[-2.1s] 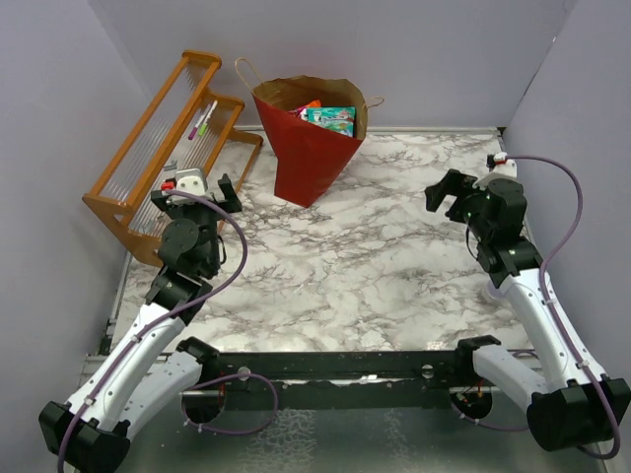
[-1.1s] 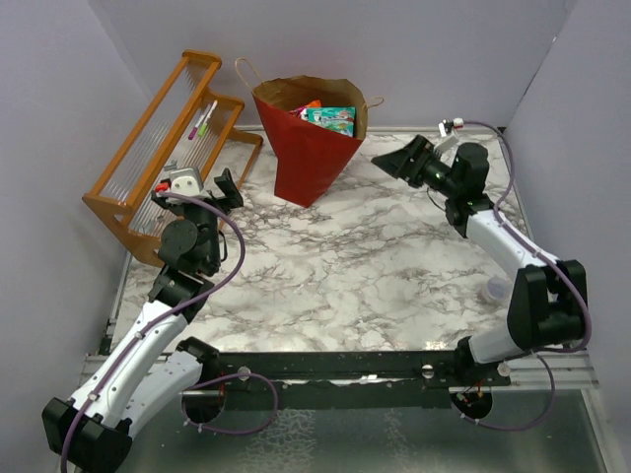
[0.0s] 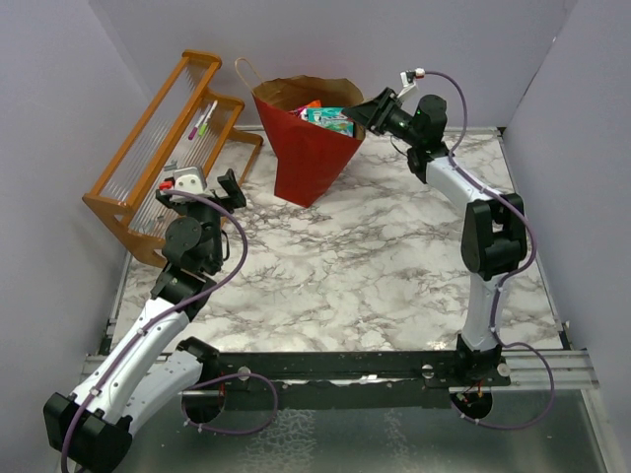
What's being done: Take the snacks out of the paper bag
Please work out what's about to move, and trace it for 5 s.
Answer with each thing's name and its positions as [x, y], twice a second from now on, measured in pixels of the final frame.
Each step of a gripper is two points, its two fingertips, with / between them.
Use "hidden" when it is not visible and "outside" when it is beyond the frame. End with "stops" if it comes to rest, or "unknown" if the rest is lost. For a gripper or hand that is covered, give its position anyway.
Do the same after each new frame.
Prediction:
red paper bag: [310, 138] [312, 141] [329, 164] [340, 179] [346, 186] [346, 186] [340, 186] [296, 188] [291, 205] stops
small yellow snack packet: hidden hidden [322, 150] [332, 165] [338, 172] [338, 172] [330, 173] [287, 182] [279, 199] stops
teal Fox's candy bag: [329, 125] [335, 135] [353, 168] [366, 183] [371, 191] [372, 191] [364, 191] [317, 202] [301, 219] stops
orange Fox's candy bag: [310, 114] [317, 122] [340, 151] [350, 165] [355, 172] [355, 172] [348, 172] [311, 179] [298, 194] stops
orange Fox's candy bag: hidden [297, 118] [318, 141] [326, 154] [330, 161] [330, 162] [323, 162] [281, 163] [270, 192] [271, 191] hidden
robot's left gripper: [192, 177]/[229, 169] [194, 179]/[231, 171] [209, 171]/[246, 166] [257, 144]/[291, 140] [280, 118]/[297, 109] [307, 97]/[314, 93] [290, 97]/[290, 97] [268, 88]/[268, 88] [268, 122]/[268, 122] [270, 113]/[270, 113] [271, 117]/[271, 117]
robot's right gripper: [343, 112]/[346, 114] [348, 145]/[348, 145] [371, 192]/[371, 192] [405, 228]/[405, 228] [410, 229]/[410, 229] [410, 230]/[411, 230] [402, 229]/[403, 228] [361, 231]/[362, 230] [335, 241]/[336, 239] [322, 238]/[326, 235] [294, 234]/[304, 231]

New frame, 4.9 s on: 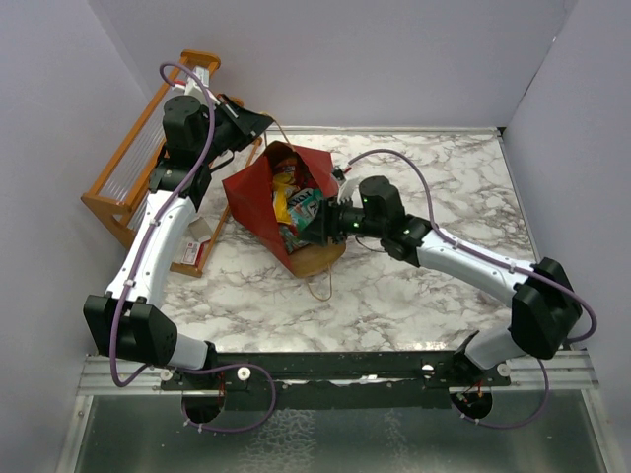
small yellow snack packet: [283, 202] [282, 201] [282, 202] [292, 209] [344, 238] [386, 195] [409, 150] [423, 172] [440, 174] stops
robot's left gripper: [270, 117]/[270, 117] [271, 118]/[271, 118] [271, 120]/[271, 120] [269, 120]/[269, 120] [266, 119]/[266, 119] [268, 123]/[268, 123] [264, 128]/[264, 128] [262, 133]/[262, 133] [260, 135]/[260, 135] [256, 136]/[256, 136] [255, 137]/[255, 137]
robot's right gripper: [299, 235]/[308, 231] [286, 222]/[296, 224] [282, 221]/[288, 224] [297, 220]/[297, 220] [361, 230]/[361, 230] [411, 202]/[411, 202] [412, 140]/[412, 140] [426, 188]/[426, 188] [440, 193]/[445, 195] [399, 216]/[411, 217] [324, 228]/[332, 199]

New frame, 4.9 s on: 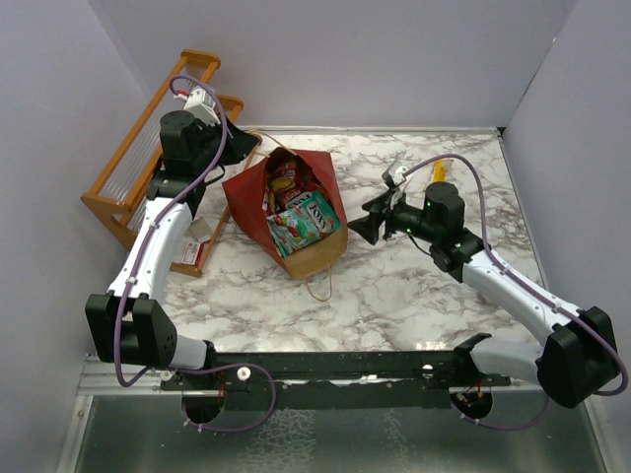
teal Fox's candy bag: [303, 224] [303, 224] [303, 224] [303, 224] [305, 217] [313, 189] [384, 149] [423, 165] [398, 154] [404, 164] [410, 171]
robot's right gripper: [351, 220]/[363, 205] [299, 217]/[296, 187] [301, 224]/[290, 202] [299, 219]/[295, 212] [301, 214]/[301, 214] [321, 208]/[321, 208] [388, 142]/[388, 142] [435, 167]/[435, 167] [404, 152]/[404, 152] [421, 172]/[421, 172] [416, 160]/[428, 166]

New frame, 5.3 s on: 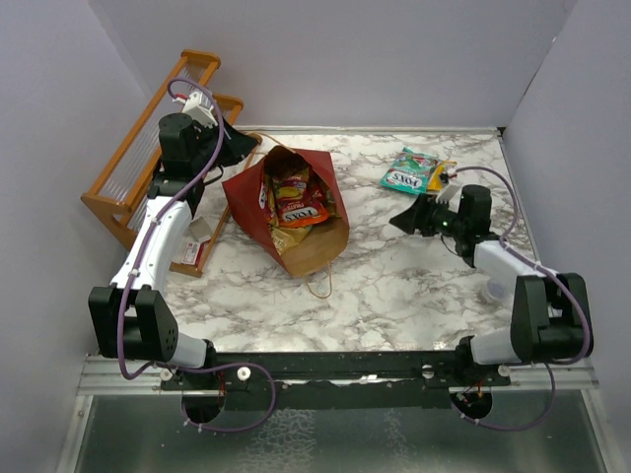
orange Fox's candy bag: [299, 198] [299, 198] [298, 199] [297, 200] [295, 197] [311, 204] [372, 214] [403, 193] [407, 167] [418, 156] [419, 156]
robot's right gripper: [392, 219]/[404, 219] [306, 232]/[319, 215] [284, 201]/[308, 188] [290, 202]/[303, 197] [290, 201]/[291, 200] [322, 205]/[323, 205] [403, 212]/[404, 212] [404, 197]/[405, 197] [416, 144]/[417, 145] [416, 157]/[422, 161] [421, 164]/[435, 172]

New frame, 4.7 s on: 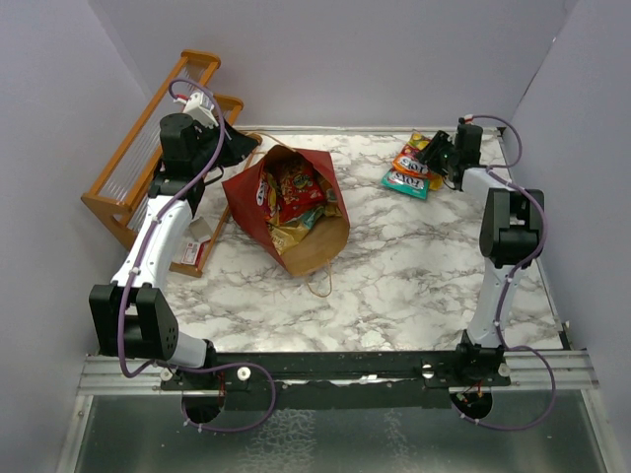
orange Fox's candy bag: [265, 194] [265, 194] [265, 194] [265, 194] [265, 193] hidden [275, 191] [289, 193] [364, 209] [393, 201] [424, 146]
robot's right gripper: [415, 156]/[424, 161] [415, 190]/[430, 197] [344, 218]/[357, 209] [276, 208]/[285, 202] [258, 179]/[271, 176] [246, 178]/[261, 176] [262, 186]/[262, 186] [286, 190]/[286, 190] [352, 212]/[352, 212] [397, 193]/[397, 193] [433, 124]/[433, 124]

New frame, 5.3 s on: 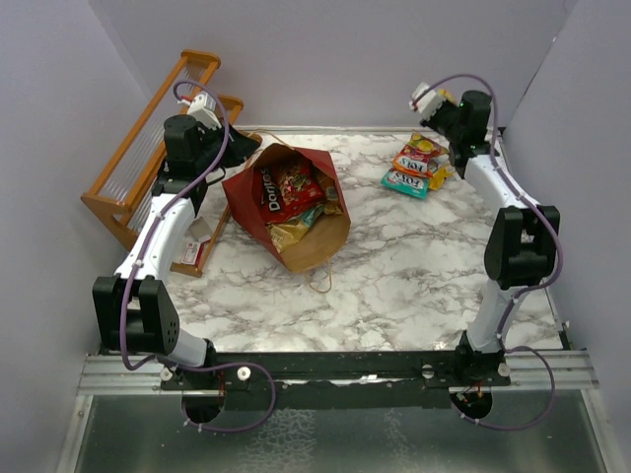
orange Fox's candy bag: [446, 103] [431, 130] [421, 151] [424, 155] stops
robot's right gripper: [433, 105]/[433, 105] [404, 165]/[404, 165] [402, 164]/[405, 159] [389, 153]/[408, 133] [359, 215]/[382, 189] [291, 231]/[304, 219] [279, 206]/[305, 192] [280, 193]/[309, 179] [285, 190]/[306, 181] [288, 191]/[299, 185] [290, 204]/[299, 200]

